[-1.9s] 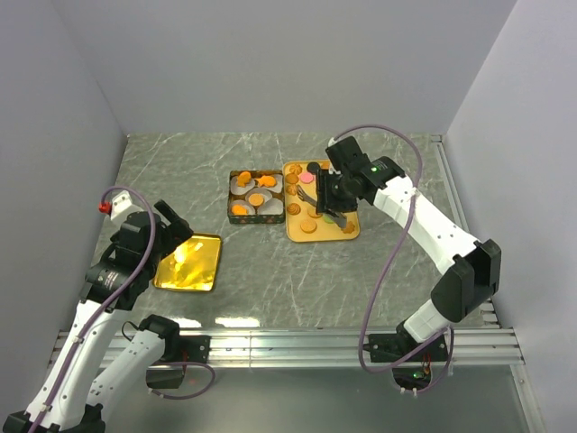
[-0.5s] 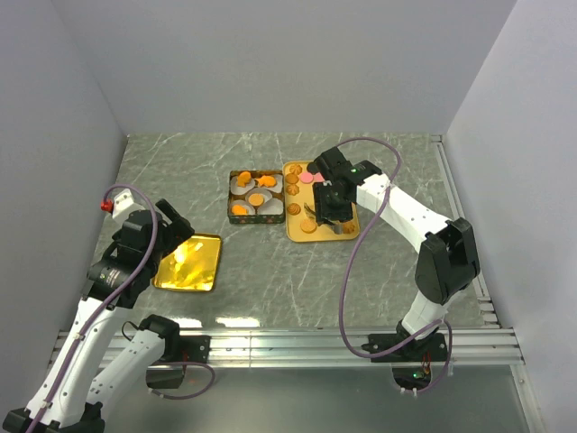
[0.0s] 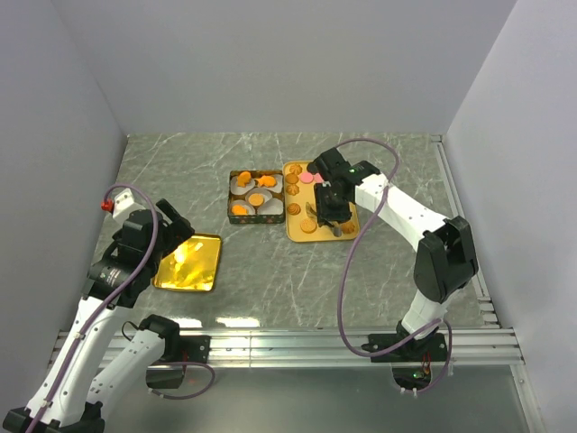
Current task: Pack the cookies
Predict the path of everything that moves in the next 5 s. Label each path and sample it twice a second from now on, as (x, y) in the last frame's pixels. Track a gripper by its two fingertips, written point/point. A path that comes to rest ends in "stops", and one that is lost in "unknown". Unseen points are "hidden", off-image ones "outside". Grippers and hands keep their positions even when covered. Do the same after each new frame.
metal tongs: (322, 219) (316, 196) (301, 196) (290, 207) (289, 212) (288, 214) (293, 208) (324, 187) (361, 189) (387, 207) (381, 227)
round orange cookie: (314, 212) (306, 188) (287, 185) (275, 197) (273, 203) (272, 208) stops
robot's right gripper: (322, 224)/(333, 224) (316, 202)/(327, 202) (299, 201)/(310, 200) (289, 214)/(299, 213) (287, 220)/(299, 218) (285, 221)/(300, 219) (286, 217)/(301, 215) (310, 193)/(326, 193) (364, 185)/(379, 190) (379, 213)/(392, 219) (371, 229)/(390, 238)

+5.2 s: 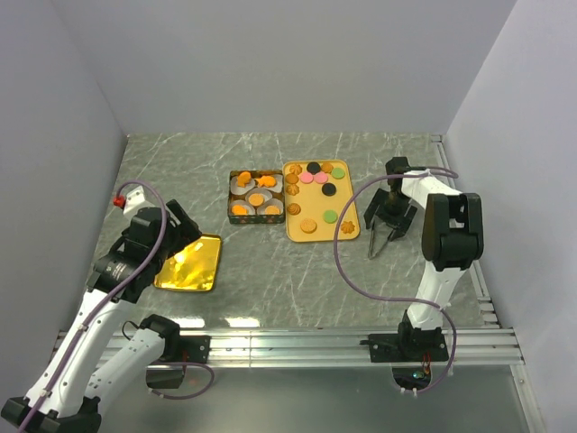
green Christmas tin lid with gold inside: (188, 262) (188, 262) (188, 262) (188, 262) (188, 262) (188, 260) (188, 260) (188, 260) (185, 259) (177, 255) (176, 230)
robot's left gripper: (167, 241)/(195, 224) (169, 245)/(199, 227) (176, 248)/(197, 227) (181, 248)/(199, 229) (184, 247)/(198, 233) (182, 245)/(192, 236) (182, 236)/(192, 225) (186, 234)/(195, 225) (186, 236)/(194, 229) (190, 236)/(190, 236) (186, 203)/(186, 203)
robot's right gripper: (369, 228)/(392, 239) (369, 212)/(395, 224) (339, 190)/(366, 201) (324, 197)/(352, 206) (325, 206)/(352, 215) (326, 209)/(353, 217) (327, 205)/(354, 213) (328, 206)/(355, 213) (328, 206)/(355, 214) (328, 206)/(355, 213) (320, 191)/(346, 200)

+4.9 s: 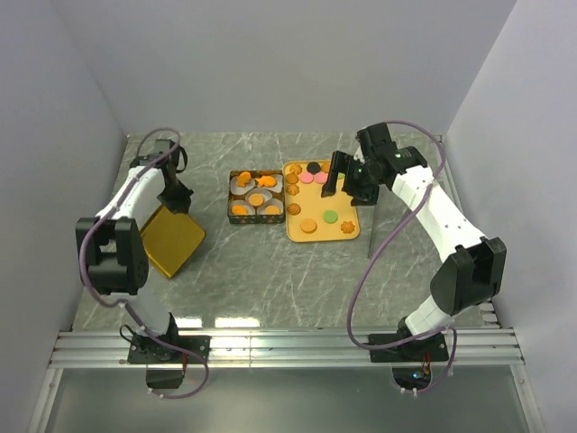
green Christmas tin lid with gold inside: (171, 240) (201, 168) (223, 129) (227, 130) (228, 132) (228, 134) (230, 134) (231, 134) (238, 133) (249, 133) (258, 139)
robot's left gripper: (185, 212)/(185, 212) (203, 146)/(203, 146) (215, 117)/(215, 117) (214, 117)/(214, 117) (212, 122)/(212, 122) (211, 123)/(211, 123) (209, 125)/(209, 125) (208, 127)/(208, 127) (209, 128)/(209, 128) (215, 131)/(211, 129) (222, 146)/(223, 135)
robot's right gripper: (323, 195)/(350, 203) (291, 168)/(307, 184) (282, 126)/(285, 146) (273, 118)/(270, 141) (268, 122)/(256, 142) (271, 122)/(260, 143) (271, 123)/(260, 143) (265, 128)/(253, 148) (260, 134)/(251, 141) (261, 139)/(260, 139) (262, 144)/(262, 145)

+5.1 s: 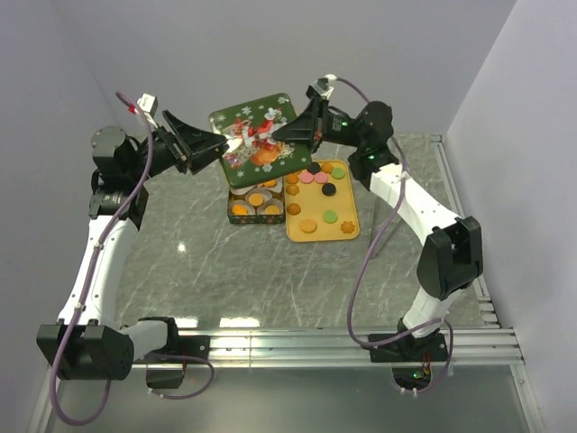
green Christmas tin lid with gold inside: (261, 141) (279, 147) (260, 168) (279, 166) (253, 177) (249, 181) (249, 184) (253, 187) (257, 189) (262, 190) (263, 191)
square cookie tin with paper cups: (256, 197) (256, 197) (256, 197) (256, 197) (256, 197) (256, 197) (257, 197) (261, 197) (264, 198) stops
robot's left gripper: (222, 151)/(225, 137) (213, 171)/(227, 153) (205, 190)/(225, 175) (204, 195)/(225, 181) (202, 196)/(223, 182) (215, 200)/(231, 187) (224, 192)/(233, 185) (229, 194)/(238, 186) (231, 196)/(241, 188) (236, 197)/(245, 190) (240, 198)/(248, 191)
robot's right gripper: (272, 135)/(272, 136) (286, 145)/(286, 146) (263, 163)/(263, 164) (281, 163)/(281, 164) (254, 173)/(254, 173) (250, 177)/(250, 178) (250, 181)/(251, 182) (254, 184)/(255, 185) (263, 189)/(264, 190) (267, 190)/(268, 192) (270, 187)/(282, 200)

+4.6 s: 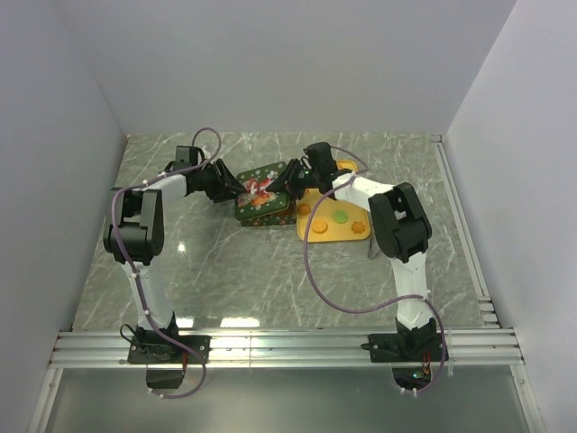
green Christmas tin lid with gold inside: (262, 190) (264, 192) (265, 193) (267, 193) (268, 192) (269, 191) (268, 191) (267, 192) (265, 197) (262, 207) (260, 221)
square cookie tin with paper cups: (268, 198) (268, 198) (268, 198) (269, 198) (270, 197) (270, 197) (268, 197) (267, 199) (265, 204) (263, 214) (260, 227)
robot's left gripper: (236, 197)/(245, 190) (240, 198)/(248, 191) (240, 199)/(249, 192) (241, 198)/(252, 190) (245, 196)/(262, 187) (242, 194)/(262, 185) (241, 194)/(262, 186) (241, 195)/(261, 187) (237, 203)/(257, 195) (234, 215)/(255, 208) (230, 227)/(248, 220)
robot's right gripper: (267, 189)/(272, 194) (273, 186)/(286, 199) (294, 186)/(308, 197) (293, 188)/(305, 199) (288, 187)/(299, 199) (285, 184)/(296, 195) (283, 185)/(294, 196) (284, 188)/(294, 198) (284, 197)/(292, 205) (283, 209)/(291, 215) (283, 227)/(289, 230)

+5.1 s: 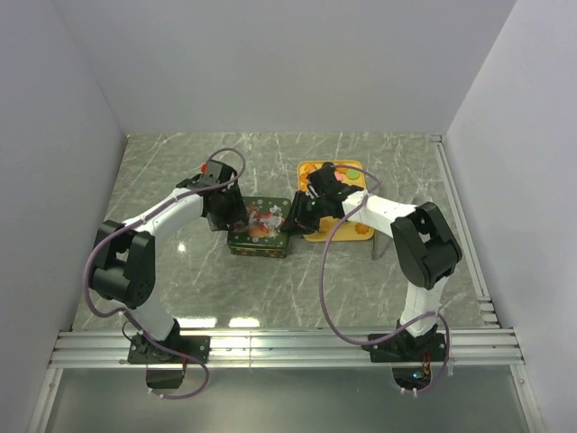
robot's left gripper: (228, 228)/(247, 221) (226, 237)/(244, 230) (227, 238)/(239, 232) (227, 239)/(237, 233) (227, 239)/(236, 235) (227, 239)/(234, 235) (227, 239)/(234, 236) (210, 262)/(228, 253) (203, 255)/(221, 244) (208, 255)/(222, 247) (209, 266)/(222, 258)
robot's right gripper: (281, 230)/(288, 234) (277, 245)/(289, 249) (277, 246)/(287, 250) (278, 251)/(295, 255) (282, 230)/(282, 230) (263, 256)/(263, 256) (260, 259)/(260, 259) (258, 241)/(258, 241) (265, 214)/(266, 214) (273, 167)/(276, 168) (275, 194)/(279, 195)

